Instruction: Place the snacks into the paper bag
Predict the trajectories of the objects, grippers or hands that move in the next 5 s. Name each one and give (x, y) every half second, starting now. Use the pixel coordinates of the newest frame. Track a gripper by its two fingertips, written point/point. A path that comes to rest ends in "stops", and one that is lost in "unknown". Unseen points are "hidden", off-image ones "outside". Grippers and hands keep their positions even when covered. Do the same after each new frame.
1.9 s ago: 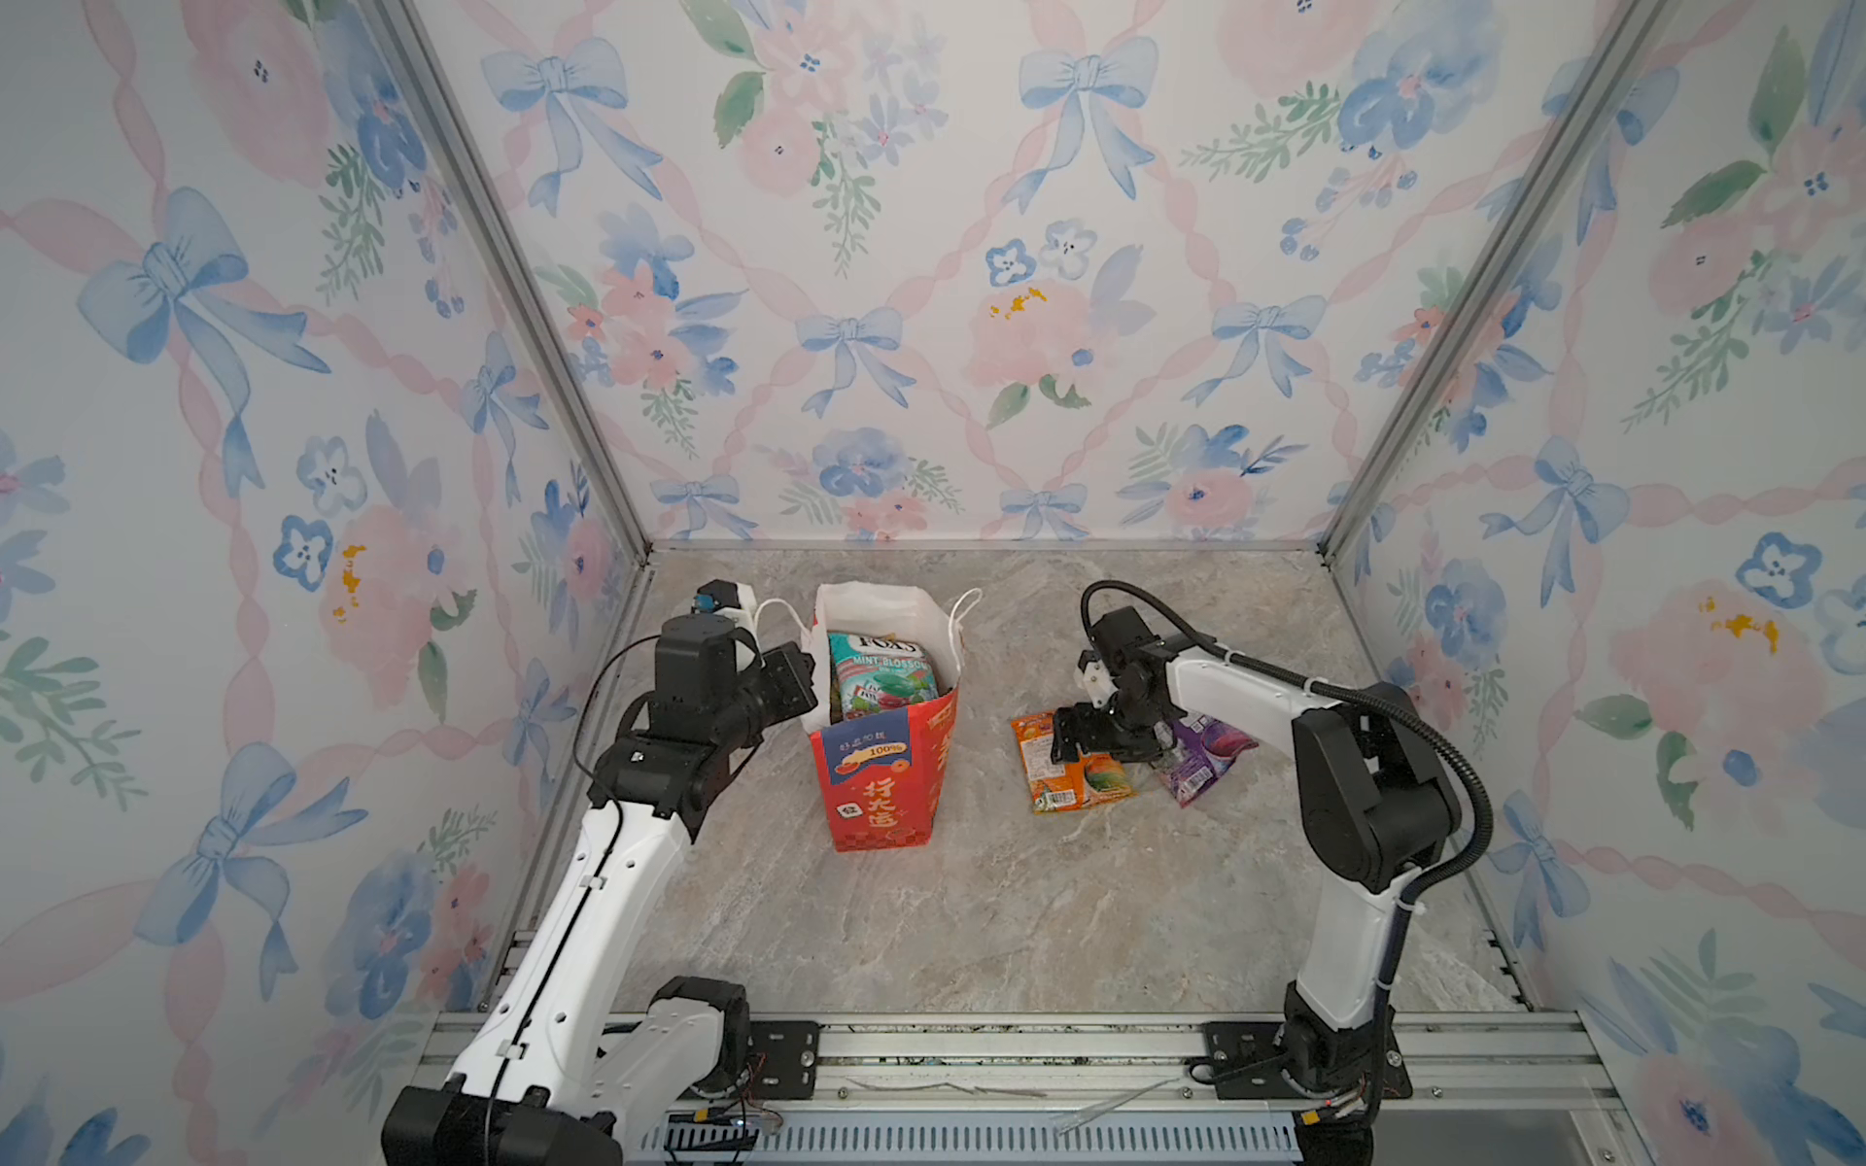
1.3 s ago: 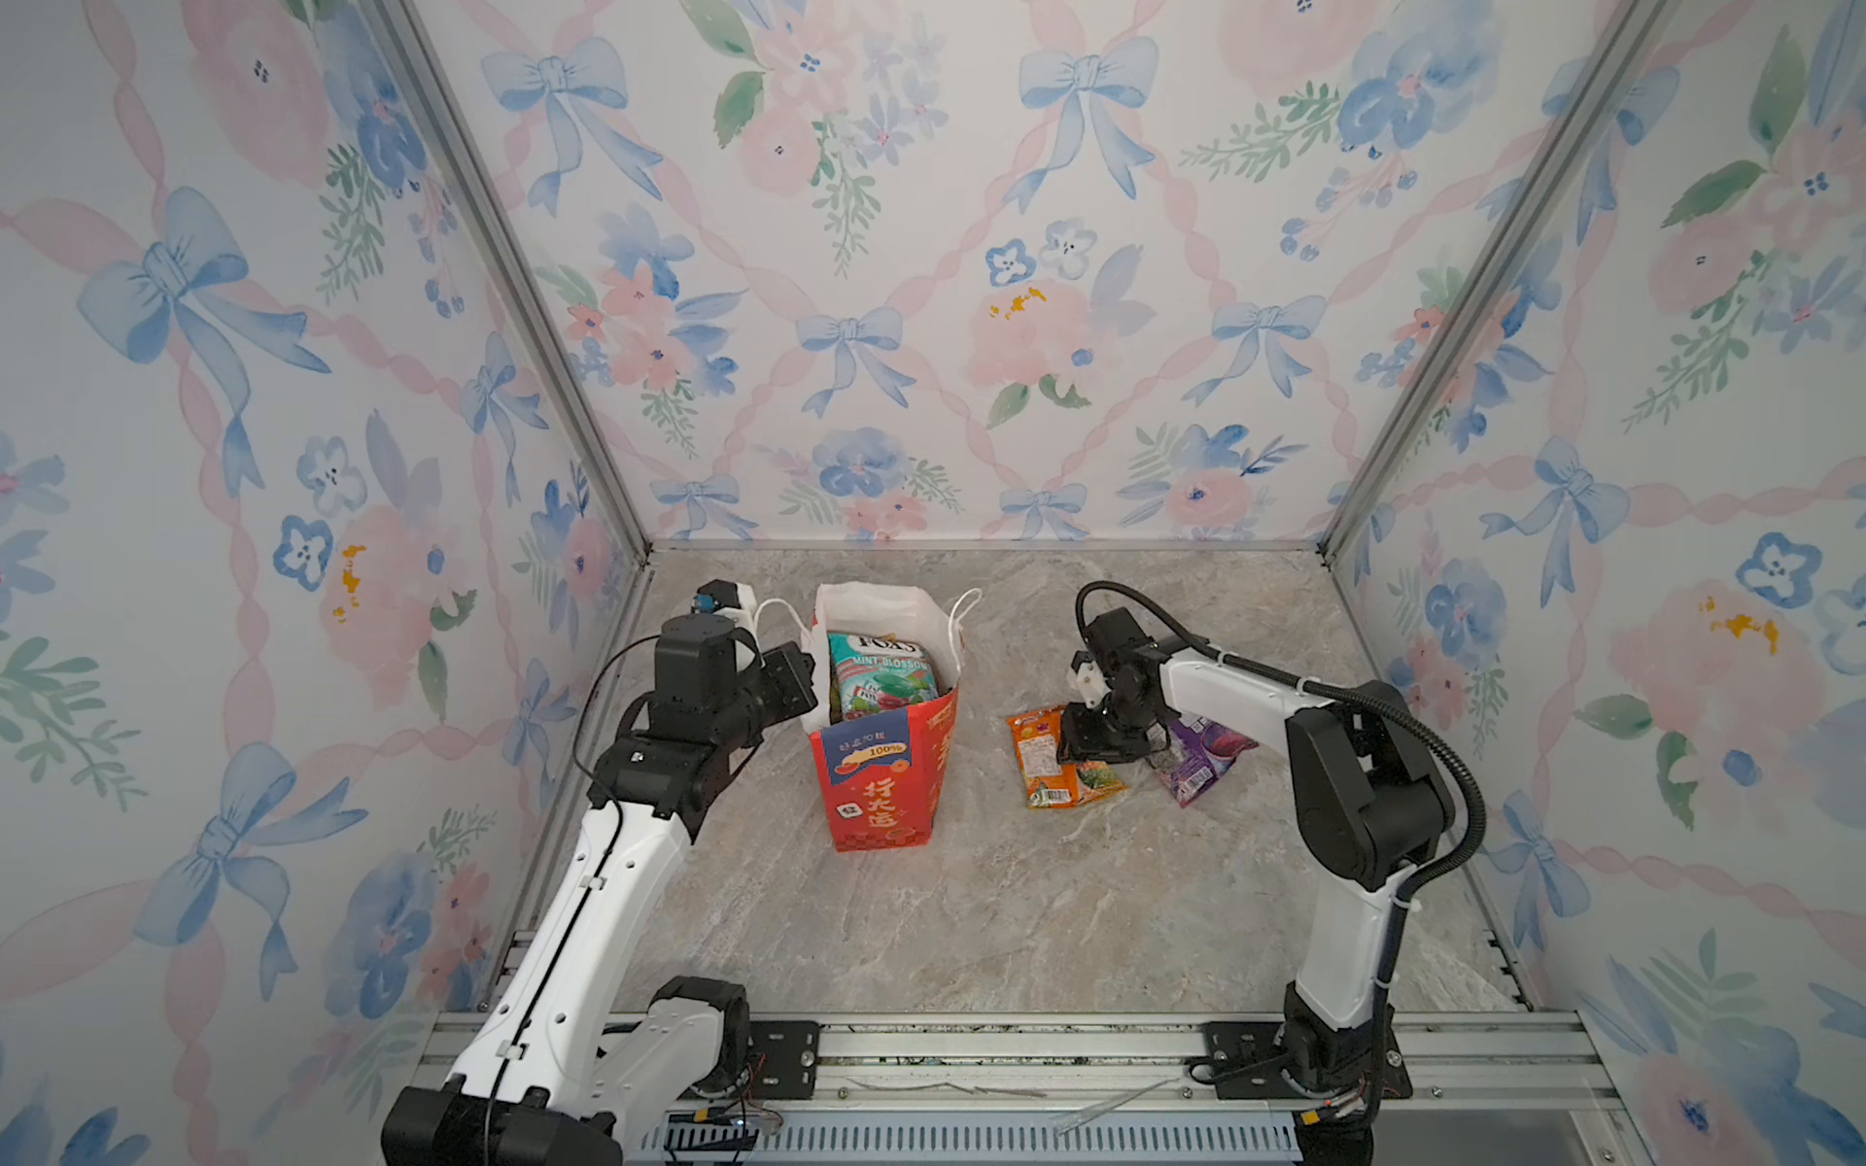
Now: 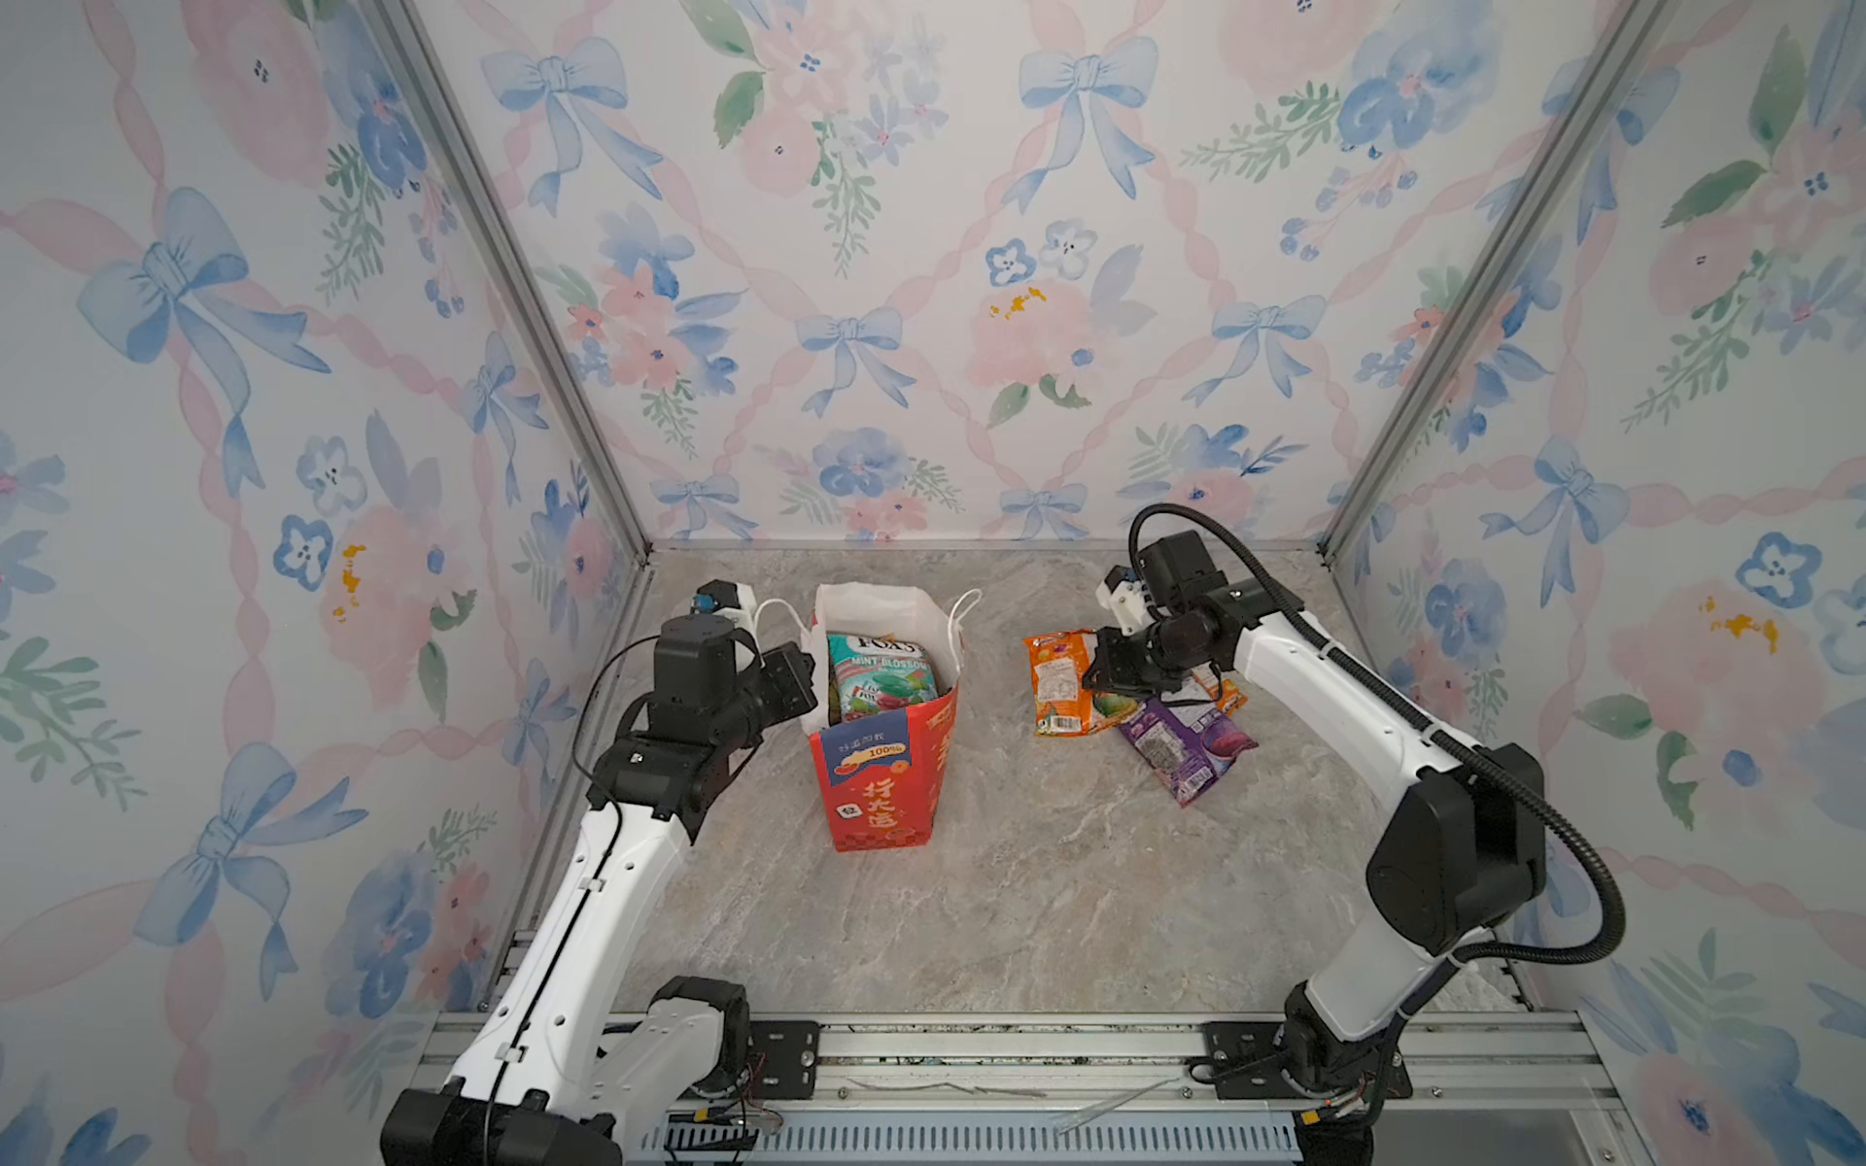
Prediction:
large orange snack pouch: (1085, 682) (1128, 545) (1085, 533) (939, 570) (851, 599) (848, 627) (854, 654) (863, 668) (860, 671) stops
robot's right gripper: (1087, 682)/(1090, 683) (1132, 548)/(1135, 548) (1094, 534)/(1097, 532) (933, 579)/(936, 576) (876, 587)/(878, 585) (876, 612)/(879, 610) (883, 645)/(885, 643) (887, 664)/(889, 662) (877, 671)/(882, 667) (867, 688)/(900, 664) (872, 679)/(911, 646)

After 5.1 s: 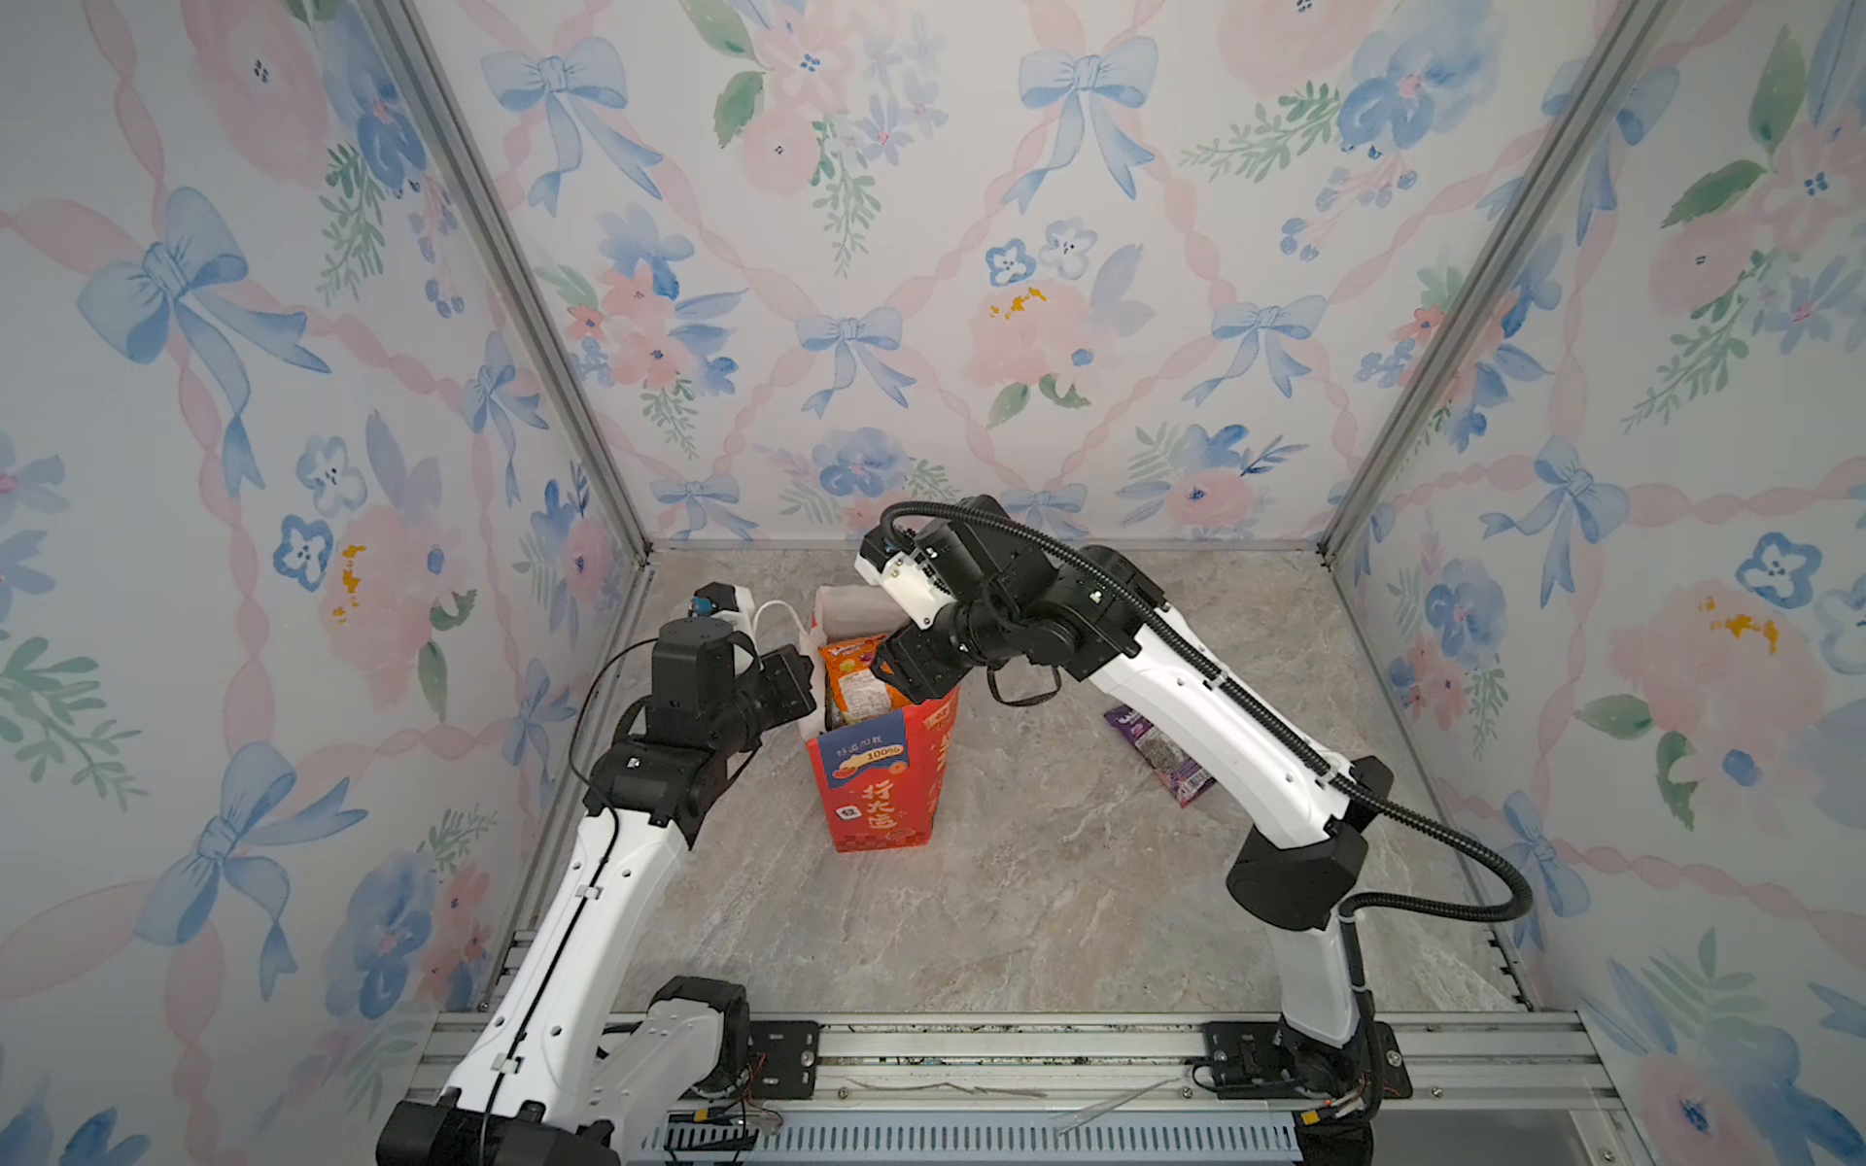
robot's left gripper: (809, 659)/(809, 659) (810, 659)/(810, 659) (811, 659)/(811, 659) (804, 659)/(804, 659) (795, 663)/(795, 663) (782, 665)/(782, 665) stops
robot's right gripper: (876, 668)/(916, 632) (884, 642)/(930, 599) (1020, 595)/(1082, 576) (1155, 634)/(1224, 658) (1200, 694)/(1265, 729) (1187, 711)/(1249, 744) (1145, 708)/(1208, 729) (1174, 702)/(1238, 726) (1174, 693)/(1235, 716) (1144, 710)/(1203, 728) (1155, 734)/(1218, 749)

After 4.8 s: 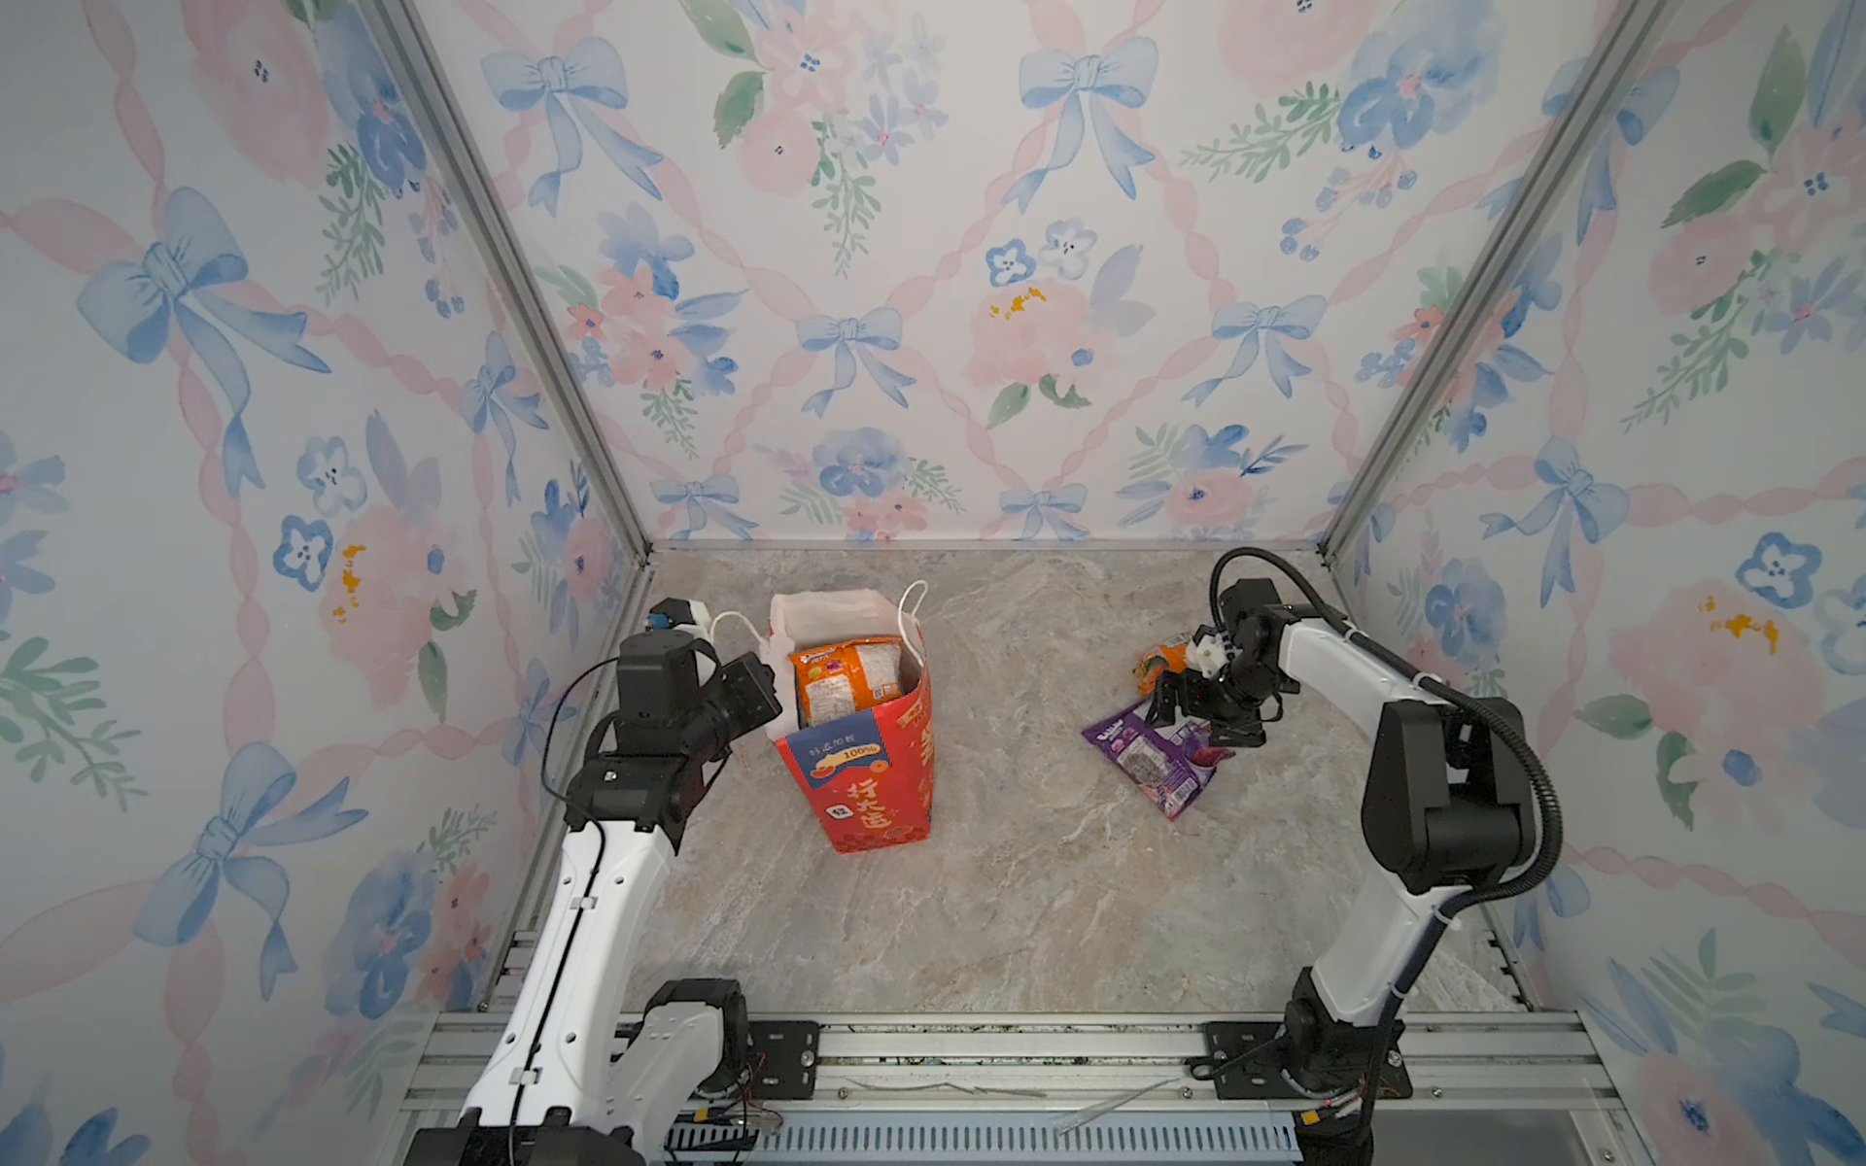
purple snack pouch: (1160, 752) (1166, 752) (1179, 755) (1178, 757) (1175, 759) (1157, 763) (1117, 771) (1101, 776) (1093, 778) (1096, 764) (1097, 715)
robot's right gripper: (1147, 726)/(1208, 743) (1158, 743)/(1222, 758) (1171, 741)/(1234, 761) (1198, 724)/(1256, 756) (1207, 736)/(1263, 771) (1150, 750)/(1204, 774) (1111, 745)/(1156, 762) (1104, 740)/(1131, 752) (1110, 743)/(1115, 746) (1107, 736)/(1107, 737) (1111, 667)/(1112, 667)

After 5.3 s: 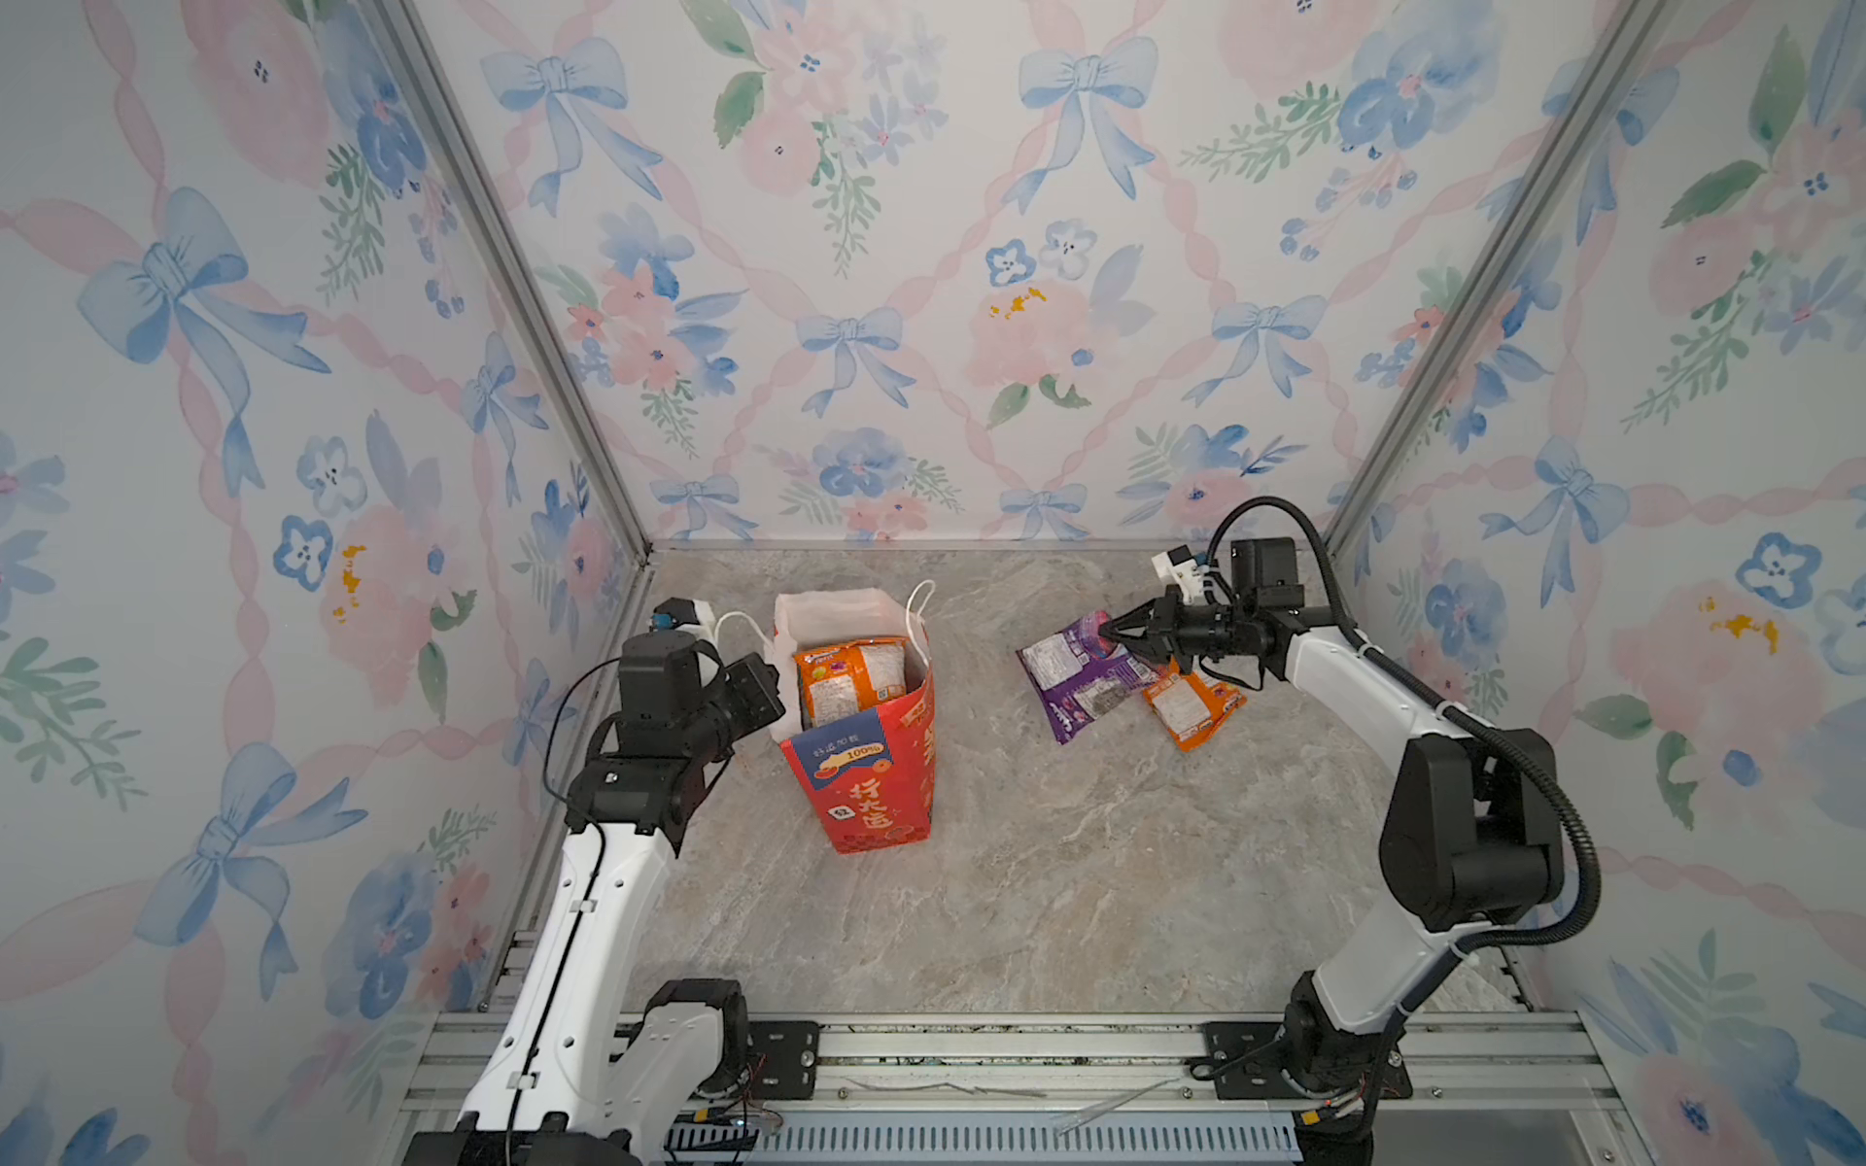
purple snack pouch: (1085, 673) (1064, 516) (972, 483) (892, 551) (889, 618) (892, 659) (890, 679) (887, 694) stops
robot's right gripper: (1102, 630)/(1103, 631) (1100, 479)/(1099, 480) (1008, 407)/(1008, 408) (907, 509)/(907, 509) (890, 565)/(891, 566) (891, 625)/(892, 625) (874, 662)/(875, 662) (866, 664)/(871, 663) (849, 634)/(864, 629) (874, 571)/(894, 558) (1049, 613)/(1091, 607)

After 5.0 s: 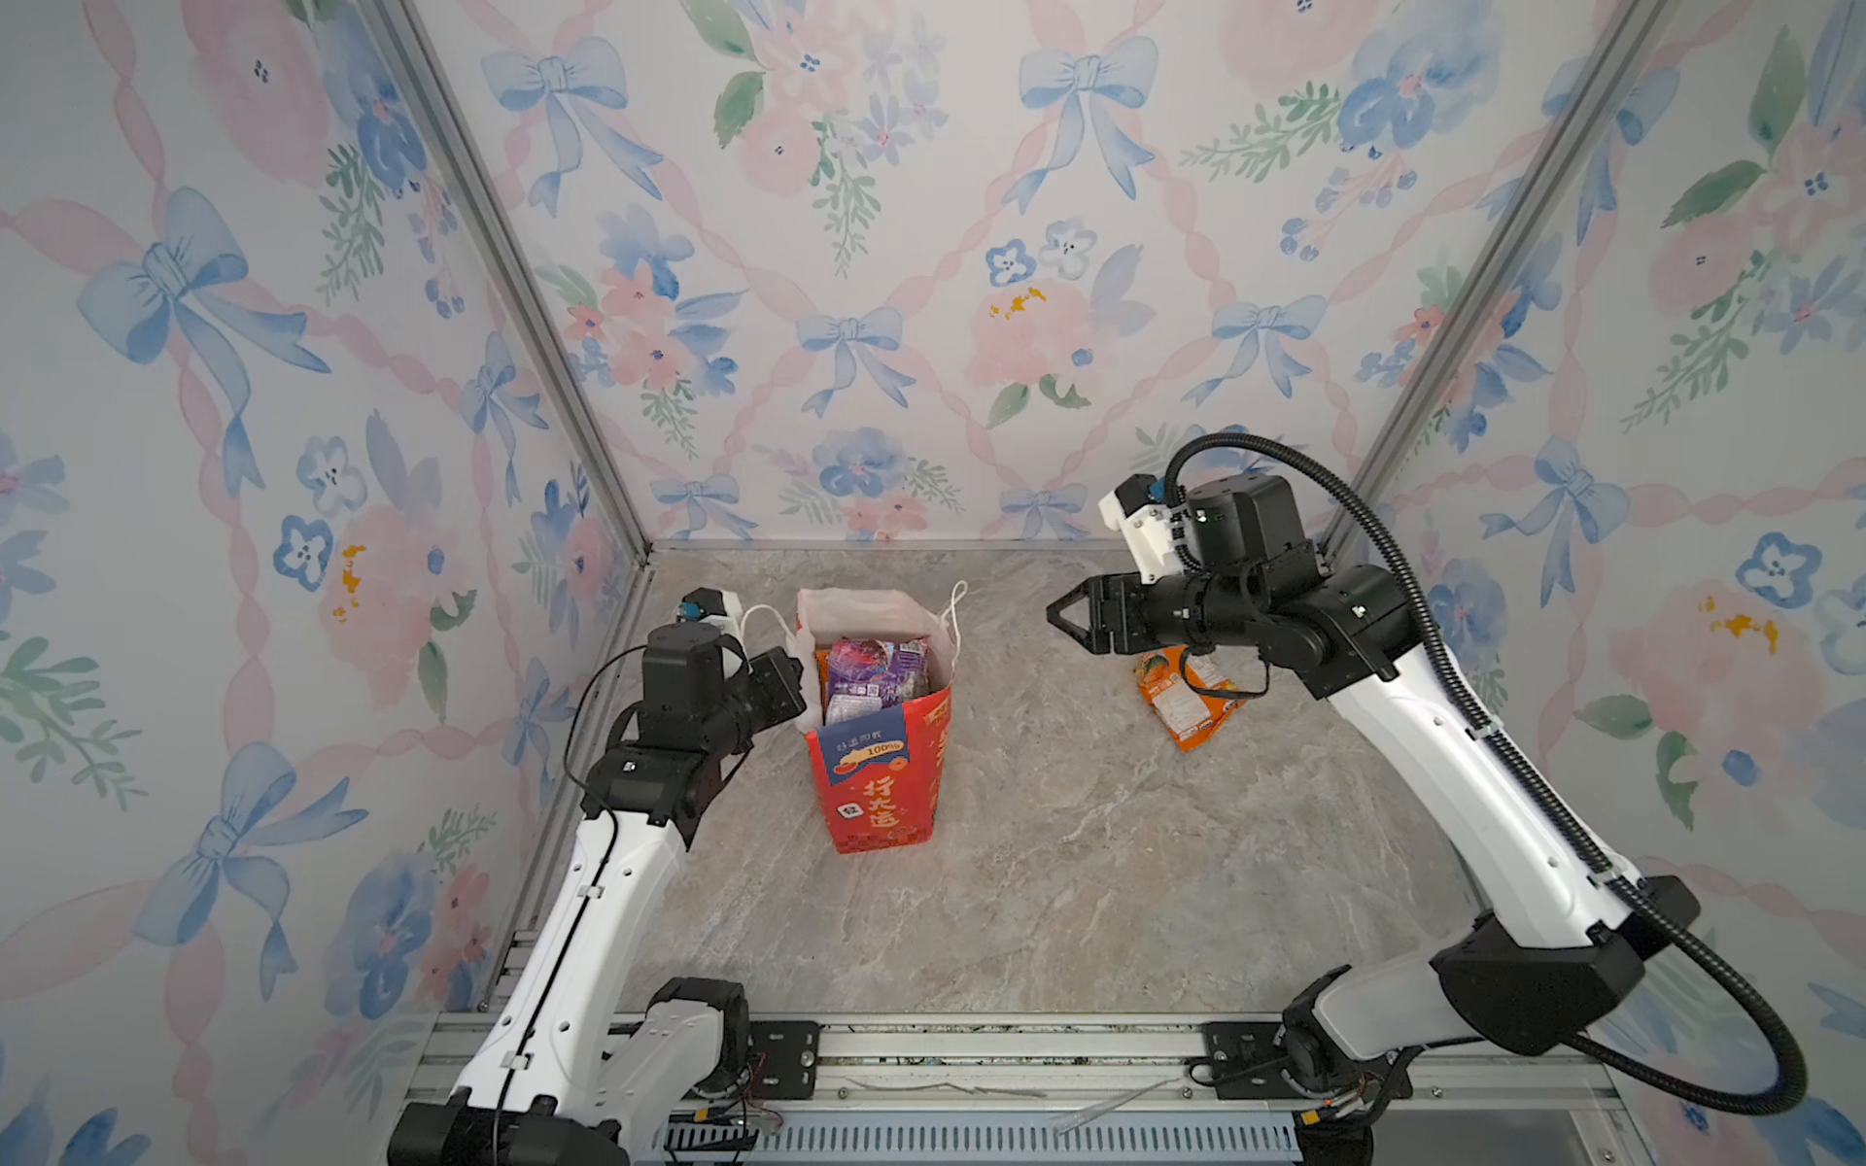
robot's left gripper: (798, 661)/(798, 661) (798, 661)/(798, 661) (799, 661)/(799, 661) (811, 656)/(811, 656) (829, 651)/(829, 651) stops
robot's right gripper: (1049, 613)/(1091, 607) (1184, 635)/(1244, 670) (1209, 670)/(1256, 717) (1204, 666)/(1248, 713) (1203, 667)/(1247, 714) (1208, 676)/(1254, 723) (1201, 701)/(1246, 748) (1182, 685)/(1215, 723) (1178, 697)/(1193, 714) stops

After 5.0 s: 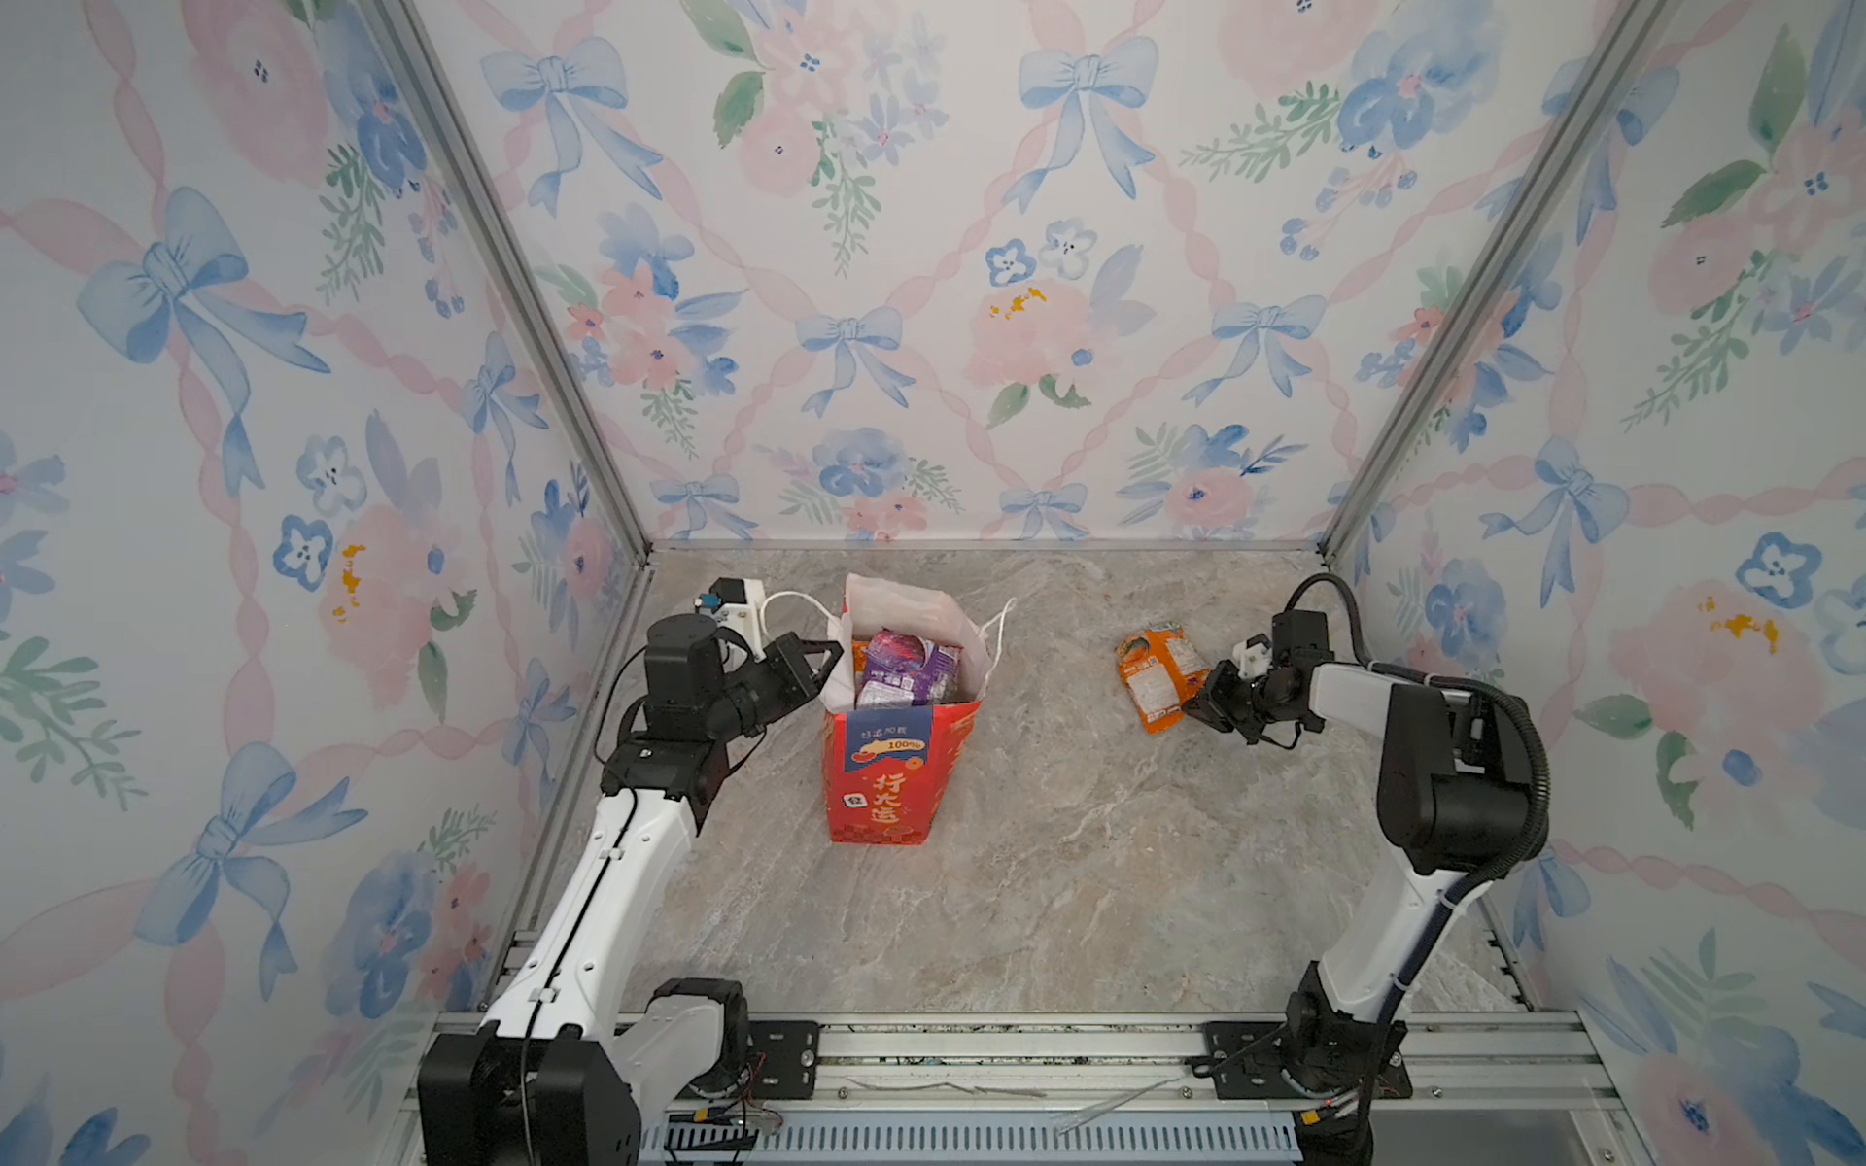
small orange candy pouch: (1160, 676) (1137, 673) (1126, 662) (1126, 638) (1110, 578) (1066, 543) (971, 592) (939, 627) (933, 650) (933, 670) (913, 682)
robot's right gripper: (1182, 708)/(1183, 709) (1159, 699)/(1160, 700) (1158, 660)/(1158, 660) (1149, 634)/(1149, 634) (1133, 567)/(1132, 567) (1101, 505)/(1100, 506) (995, 562)/(994, 562) (948, 601)/(948, 601) (926, 626)/(927, 626) (907, 654)/(908, 654) (865, 679)/(866, 679)

